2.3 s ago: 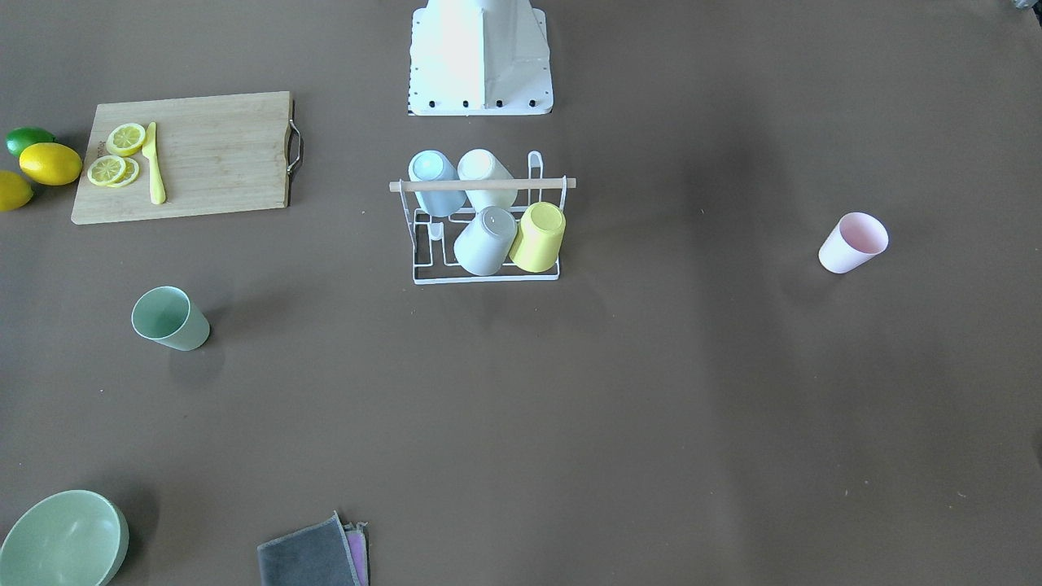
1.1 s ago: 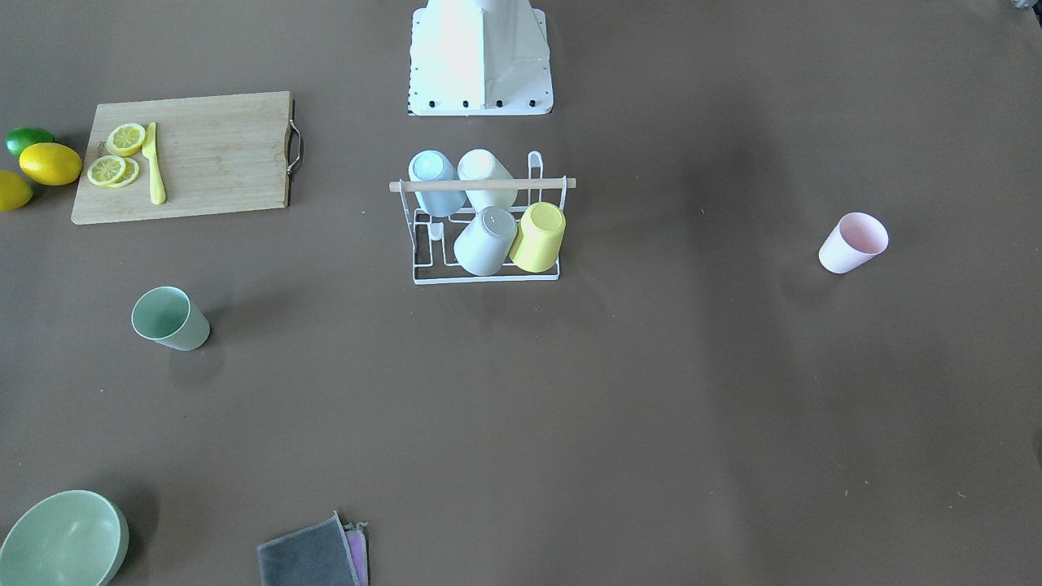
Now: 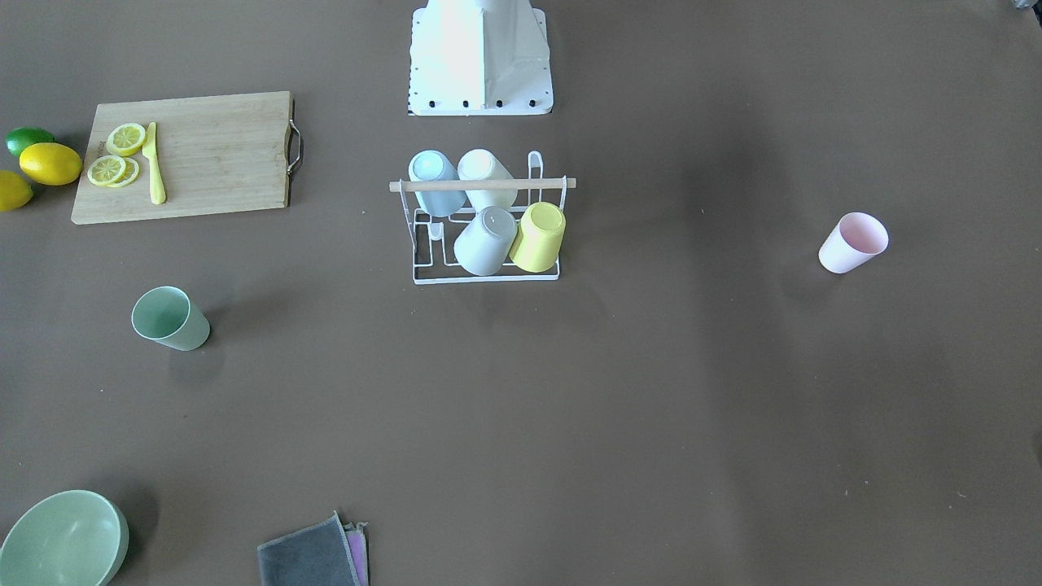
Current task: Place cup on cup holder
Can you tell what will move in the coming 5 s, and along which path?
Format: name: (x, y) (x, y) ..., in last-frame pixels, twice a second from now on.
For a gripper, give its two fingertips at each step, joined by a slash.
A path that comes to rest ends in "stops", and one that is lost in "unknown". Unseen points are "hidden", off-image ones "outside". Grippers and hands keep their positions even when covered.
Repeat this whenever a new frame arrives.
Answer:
robot's left gripper: outside outside outside outside outside outside outside outside/(1016, 246) outside/(1010, 255) outside/(984, 263) (1030, 305)/(956, 284)
robot's right gripper: outside outside outside (101, 296)/(28, 322) (173, 312)/(102, 339) (216, 309)/(150, 339) (221, 316)/(162, 355) (216, 323)/(166, 371) (220, 308)/(177, 355) (212, 303)/(173, 353) (206, 304)/(172, 354)

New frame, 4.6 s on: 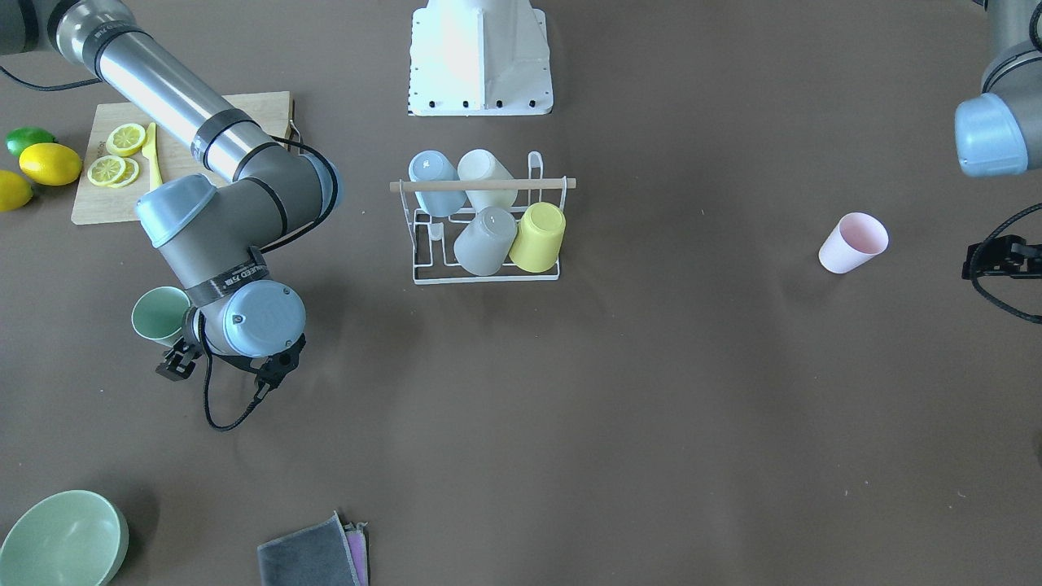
mint green cup: (169, 319) (169, 319) (168, 319) (167, 319) (165, 318) (162, 316) (158, 315) (152, 314) (149, 314) stops
robot's left gripper: outside/(970, 270) (1027, 302)/(954, 283) (989, 276)/(926, 264) (930, 271)/(872, 257) (893, 269)/(836, 256) (874, 278)/(819, 261) (869, 275)/(816, 259) (867, 276)/(814, 261) (870, 278)/(817, 264) (860, 271)/(807, 257) (859, 265)/(806, 250)
robot's right gripper: (212, 303)/(174, 353) (205, 303)/(171, 354) (200, 301)/(169, 353) (197, 301)/(166, 353) (194, 301)/(163, 353) (190, 300)/(159, 352) (183, 299)/(153, 351) (179, 297)/(150, 350) (175, 297)/(146, 349) stops

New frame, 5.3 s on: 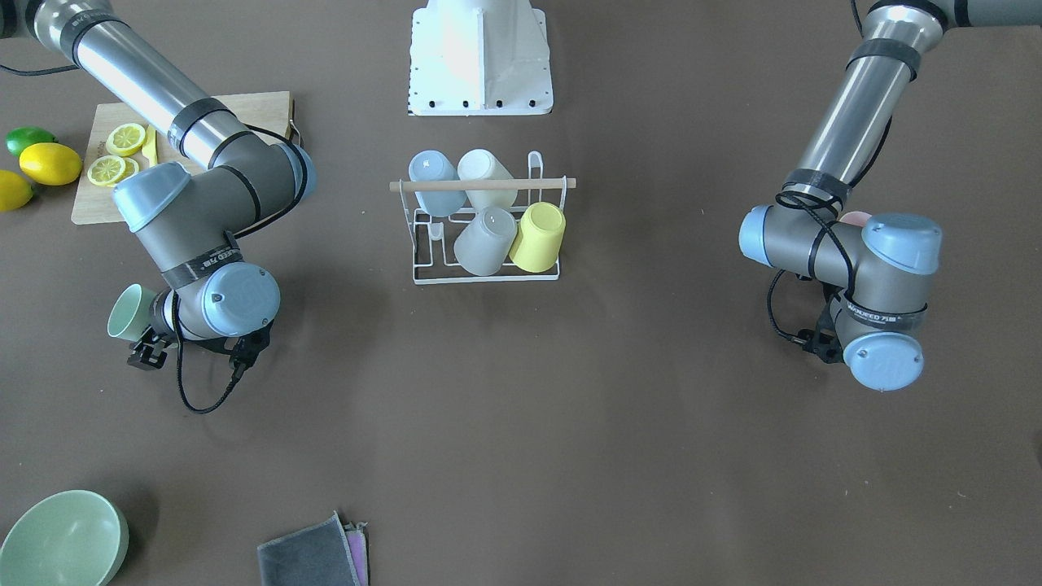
mint green cup: (140, 313) (139, 312) (138, 311) (137, 309) (135, 302) (134, 295) (146, 286) (190, 272) (243, 255) (302, 236) (361, 217)
pink cup: (853, 243) (854, 243) (856, 243) (856, 243) hidden hidden hidden (952, 275) (901, 292) (823, 318) (744, 344)
robot's left gripper: (863, 264)/(810, 249) (870, 263)/(817, 247) (872, 261)/(820, 244) (872, 260)/(821, 243) (864, 254)/(824, 241) (871, 250)/(833, 236) (925, 253)/(884, 235) (965, 278)/(918, 255) (971, 337)/(924, 309) (919, 398)/(871, 369) (767, 395)/(727, 363)
robot's right gripper: (168, 296)/(140, 345) (167, 296)/(141, 342) (163, 300)/(141, 339) (158, 302)/(137, 340) (141, 304)/(121, 345) (146, 291)/(126, 333) (166, 277)/(144, 321) (208, 267)/(182, 311) (272, 243)/(243, 287) (329, 203)/(297, 250) (394, 203)/(363, 248)

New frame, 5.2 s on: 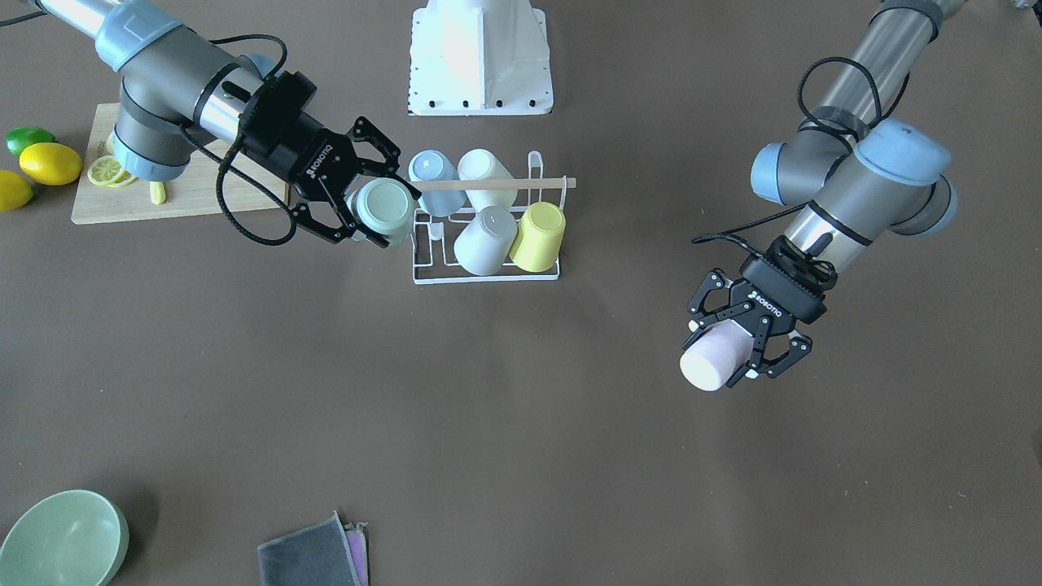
mint green cup: (381, 210) (399, 205) (417, 201) (421, 200) (422, 200) (420, 206) (427, 207) (436, 208) (441, 208) (440, 209) (435, 222)
pink cup: (716, 353) (646, 281) (576, 210) (554, 157) (543, 108) (546, 114) (543, 120) (537, 126) (534, 133) (532, 140) (533, 156)
robot's left gripper: (730, 386)/(691, 353) (676, 348)/(637, 308) (587, 252)/(551, 210) (558, 161)/(523, 119) (550, 129)/(516, 89) (554, 134)/(521, 97) (544, 143)/(514, 108) (540, 147)/(510, 112) (539, 154)/(510, 120) (538, 161)/(508, 129) (537, 162)/(507, 129)
robot's right gripper: (415, 205)/(385, 249) (446, 202)/(418, 245) (456, 195)/(429, 238) (458, 194)/(431, 237) (458, 194)/(432, 237) (457, 199)/(430, 242) (460, 209)/(432, 251) (473, 207)/(446, 247) (475, 204)/(449, 243) stops

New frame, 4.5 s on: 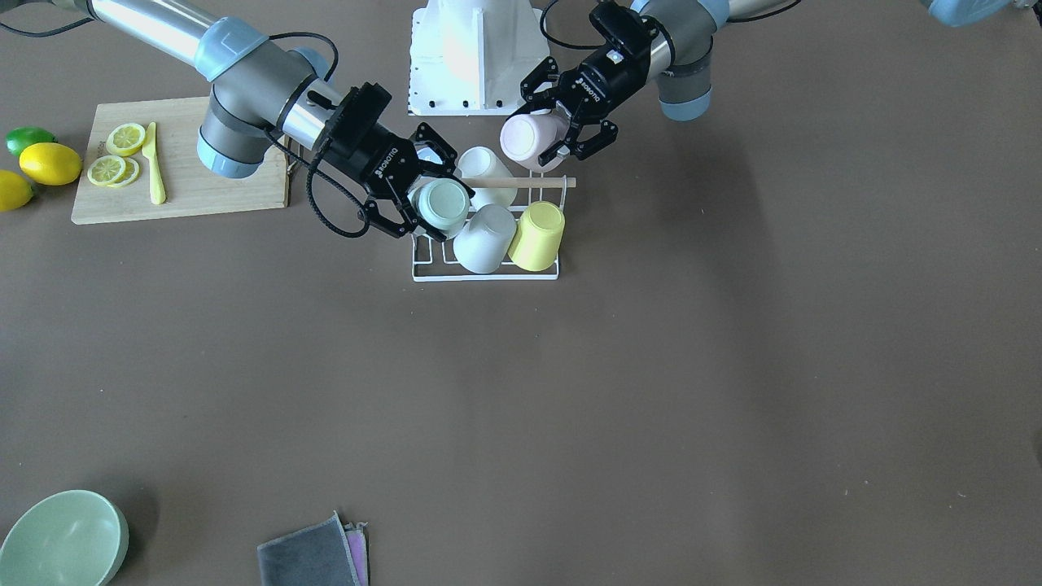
mint green cup: (440, 208) (435, 222) (431, 235) stops
pink cup: (532, 140) (533, 156) (534, 171) stops
robot's left gripper: (538, 161)/(508, 128) (537, 162)/(507, 129) (550, 161)/(510, 116) (551, 145)/(509, 97) (567, 160)/(516, 113) (642, 254)/(580, 210) (865, 377)/(781, 342) (966, 376)/(879, 355) (987, 327)/(906, 313) (1031, 312)/(960, 305) outside/(1039, 262)
robot's right gripper: (474, 204)/(448, 243) (477, 199)/(448, 242) (479, 190)/(442, 244) (480, 187)/(444, 241) (490, 156)/(448, 210) (461, 130)/(411, 179) (361, 167)/(302, 209) (183, 196)/(116, 220) (11, 222)/outside outside outside

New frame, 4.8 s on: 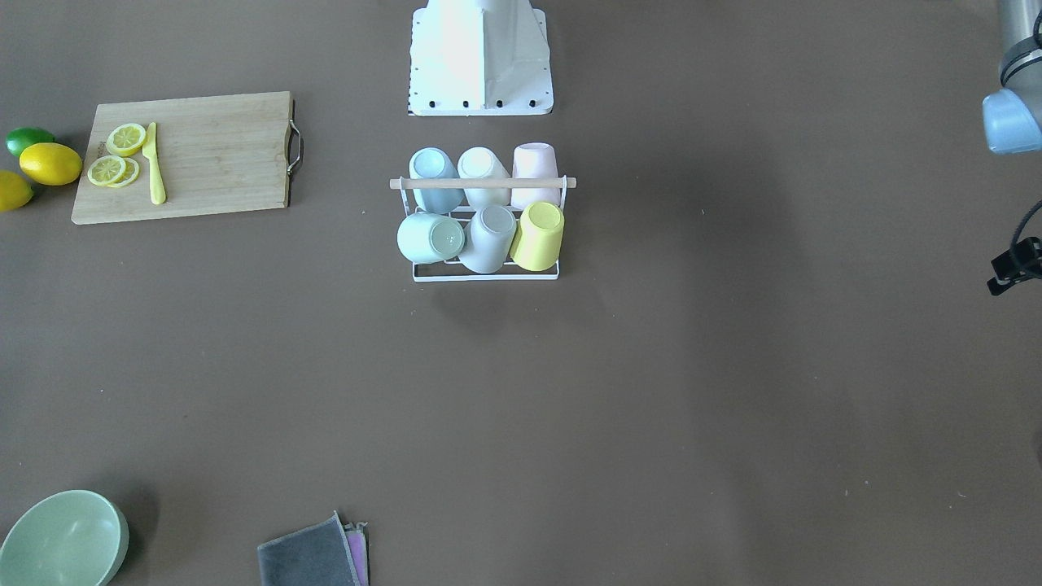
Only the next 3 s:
robot's left gripper: outside/(995, 290) outside outside outside outside outside outside

